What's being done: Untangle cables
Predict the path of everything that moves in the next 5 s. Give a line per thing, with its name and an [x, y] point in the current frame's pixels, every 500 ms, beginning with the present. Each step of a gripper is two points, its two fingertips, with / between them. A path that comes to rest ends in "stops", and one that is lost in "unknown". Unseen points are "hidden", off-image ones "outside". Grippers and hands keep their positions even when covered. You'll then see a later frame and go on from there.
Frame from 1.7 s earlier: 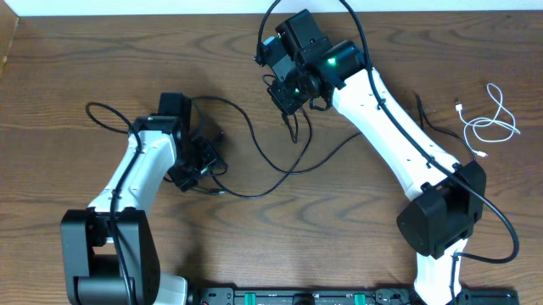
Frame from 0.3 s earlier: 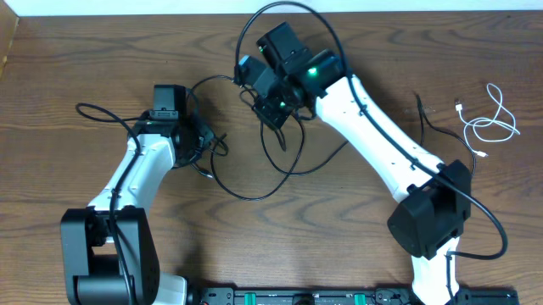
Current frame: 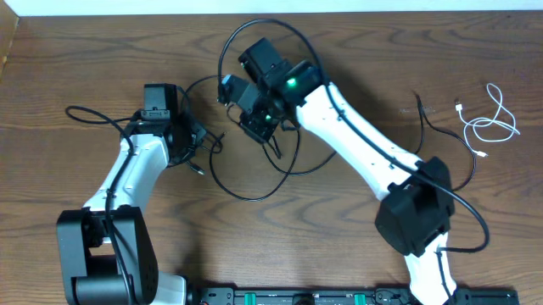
short black cable: [259, 158] [246, 165] [238, 168] [238, 167] [238, 167] [238, 167] [238, 167] [233, 169] [228, 172] [225, 175] [219, 176]
long black cable: [333, 140] [327, 140] [321, 139] stops
robot's left gripper: [195, 139]/[196, 138] [181, 140]/[182, 139] [170, 143]/[171, 141] [164, 146]/[165, 145] stops
robot's right gripper: [245, 129]/[245, 129] [228, 159]/[228, 159] [222, 192]/[223, 190] [220, 204]/[226, 190] [219, 204]/[226, 179] [222, 197]/[230, 168] [224, 199]/[231, 175] [217, 214]/[223, 191] [212, 226]/[214, 202] [214, 228]/[213, 205] [214, 214]/[214, 214]

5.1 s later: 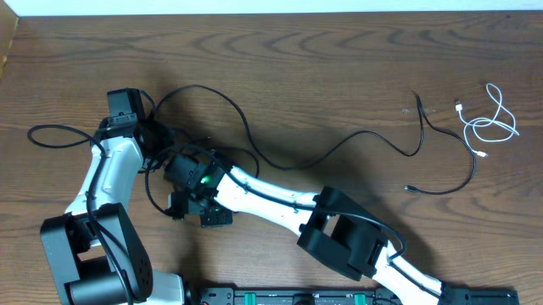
short black cable: [217, 176] [233, 173] [243, 168] [242, 164] [242, 159] [241, 159] [239, 159] [240, 157] [244, 148] [248, 139] [240, 141]
robot's left gripper: [165, 147]/[166, 145] [165, 147]/[166, 145] [165, 147]/[166, 145] [165, 147]/[166, 145] [160, 157]/[175, 134] [165, 179]/[180, 164] [176, 196]/[190, 184] [190, 190]/[205, 180] [207, 184]/[208, 184] [208, 125]/[209, 124] [209, 123]/[209, 122]
robot's right gripper: [215, 213]/[215, 213] [239, 196]/[239, 196] [263, 165]/[263, 165] [264, 128]/[264, 128] [260, 131]/[260, 131] [255, 134]/[255, 134] [254, 135]/[254, 135] [255, 134]/[255, 134] [255, 134]/[255, 134] [253, 132]/[253, 132] [234, 140]/[234, 140]

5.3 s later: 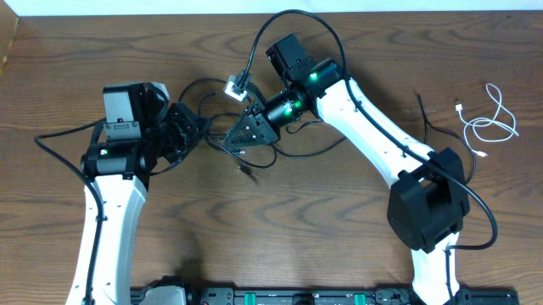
short black cable: [236, 142] [229, 175] [229, 176] [229, 176] [230, 176] [231, 176] [233, 173] [231, 170] [227, 167] [225, 161] hidden
robot's left gripper: [208, 123]/[209, 121] [208, 123]/[209, 121] [209, 126]/[212, 120] [175, 142]/[189, 124] [194, 143]/[206, 126] [198, 151]/[210, 135] stops
robot's right gripper: [227, 145]/[228, 142] [225, 149]/[228, 141] [217, 159]/[217, 159] [220, 167]/[220, 167] [228, 183]/[228, 182] [228, 197]/[228, 189] [222, 225]/[221, 194] [219, 224]/[218, 198] [219, 211]/[219, 211] [211, 153]/[211, 153] [303, 64]/[303, 64]

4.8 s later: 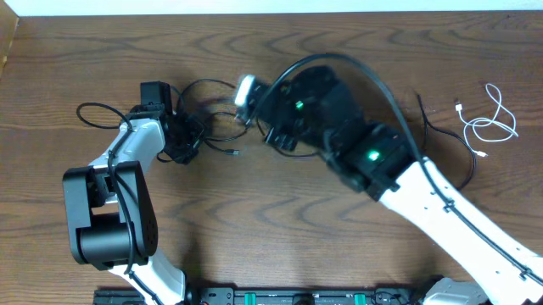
short black cable: hidden hidden [484, 114] [497, 133] [501, 135] stops
long black cable: [322, 133] [322, 133] [322, 133] [322, 133] [322, 133] [322, 133] [315, 133] [297, 133] [289, 135] [288, 138] [286, 141]
robot's left gripper: [197, 151]/[210, 134] [197, 151]/[210, 134] [197, 151]/[210, 134] [197, 151]/[210, 134] [197, 151]/[209, 134] [197, 152]/[210, 134] [197, 152]/[210, 134] [203, 148]/[206, 145] [224, 150]/[227, 148] [241, 151]/[244, 149] [248, 152]/[251, 150]
robot's right gripper: [254, 100]/[254, 100] [409, 33]/[409, 33] [519, 84]/[519, 84] [515, 112]/[541, 132] [492, 115]/[524, 136] [434, 114]/[464, 116] [434, 139]/[443, 139] [385, 119]/[385, 119] [347, 115]/[347, 115] [321, 121]/[325, 120] [299, 129]/[319, 124]

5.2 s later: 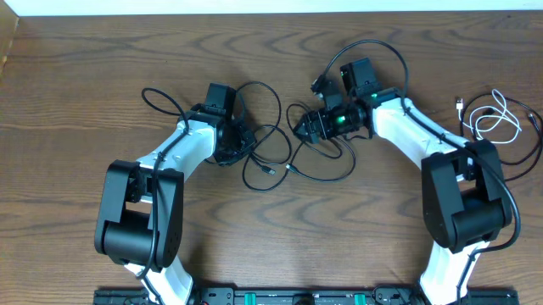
long black cable: [285, 143] [283, 146] [281, 147] [281, 147] [280, 147] [277, 145] [275, 142] [275, 140] [276, 138] stops
robot's left gripper: [248, 152]/[251, 150] [248, 152]/[251, 150] [248, 152]/[251, 150] [248, 152]/[251, 150] [248, 153]/[251, 150] [248, 153]/[251, 151] [248, 153]/[251, 151] [248, 153]/[251, 151] [246, 156]/[259, 147] [205, 132]/[219, 115] [176, 153]/[201, 123]
robot's right gripper: [294, 132]/[316, 126] [281, 140]/[304, 129] [281, 140]/[298, 130] [285, 137]/[297, 130] [274, 136]/[283, 132] [269, 126]/[280, 122] [261, 129]/[275, 124] [272, 123]/[283, 120] [277, 119]/[281, 117] stops

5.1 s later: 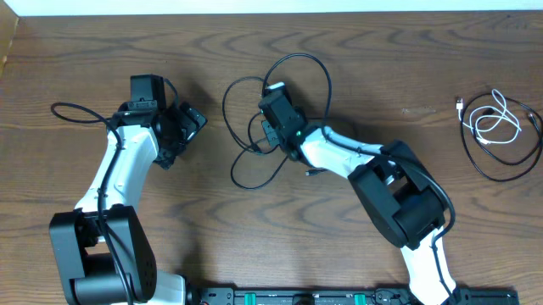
long black cable: [277, 136] [289, 132] [302, 129] [315, 125] [311, 127] [308, 129] [307, 125] [309, 124] [312, 125] [327, 138] [367, 127]
robot's right gripper: [279, 118]/[279, 118] [315, 102]/[315, 102] [339, 70]/[339, 70] [327, 114]/[333, 110] [299, 156]/[316, 139] [305, 160]/[314, 146] [308, 152]/[309, 150] [306, 150]/[307, 147] [311, 154]/[311, 154] [339, 105]/[339, 105] [389, 89]/[389, 89]

